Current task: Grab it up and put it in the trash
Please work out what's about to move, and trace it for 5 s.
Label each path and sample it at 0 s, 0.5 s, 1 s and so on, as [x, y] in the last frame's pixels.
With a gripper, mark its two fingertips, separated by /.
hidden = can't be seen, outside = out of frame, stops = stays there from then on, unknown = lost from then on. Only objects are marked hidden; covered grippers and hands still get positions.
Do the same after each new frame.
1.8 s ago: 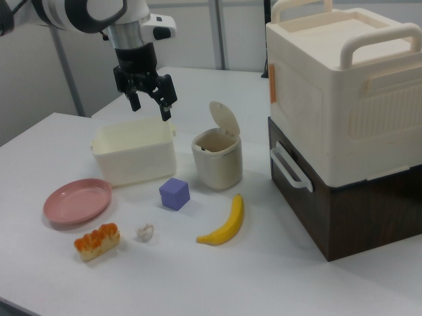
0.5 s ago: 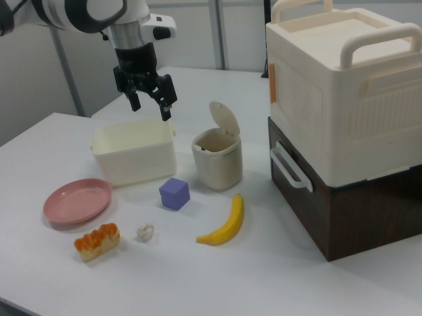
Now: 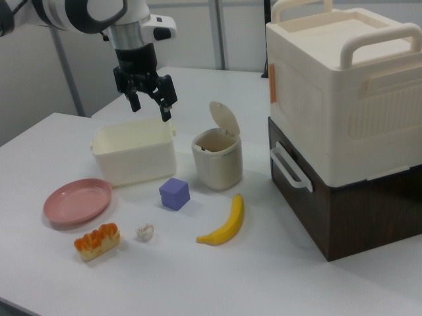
gripper: [167, 119]/[139, 111] [167, 122]/[139, 114] [166, 122]/[138, 114] [166, 122]/[138, 114] [166, 126]/[138, 118] [157, 142]/[129, 136] [150, 175]/[121, 171] [149, 194]/[125, 190] [151, 216]/[131, 213] [151, 222]/[132, 219] [154, 228]/[134, 226]

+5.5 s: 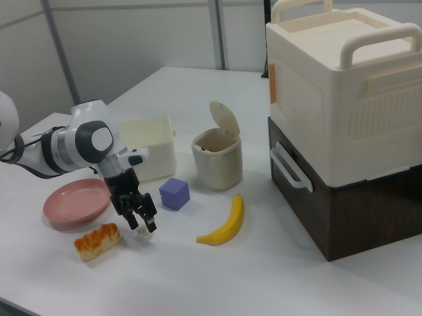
crumpled white paper ball: [145, 232] [148, 234] [153, 228] [161, 194] [177, 165] [197, 139] [208, 131] [213, 133] hidden hidden hidden
gripper: [153, 230]/[137, 228] [153, 232]/[141, 230] [149, 232]/[148, 232] [158, 202]/[157, 202] [169, 145]/[169, 145] [194, 132]/[193, 131] [206, 128]/[206, 128] [211, 130]/[211, 130] [214, 139]/[209, 133] [214, 138]/[209, 131] [209, 132]/[196, 128]

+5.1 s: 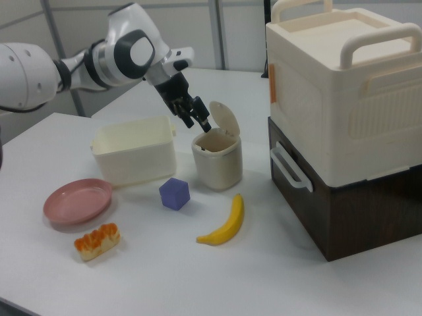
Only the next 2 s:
gripper: [208, 130]/[192, 127] [197, 120]/[173, 117] [188, 112]/[163, 104] [173, 119]/[148, 111] [165, 129]/[140, 120]

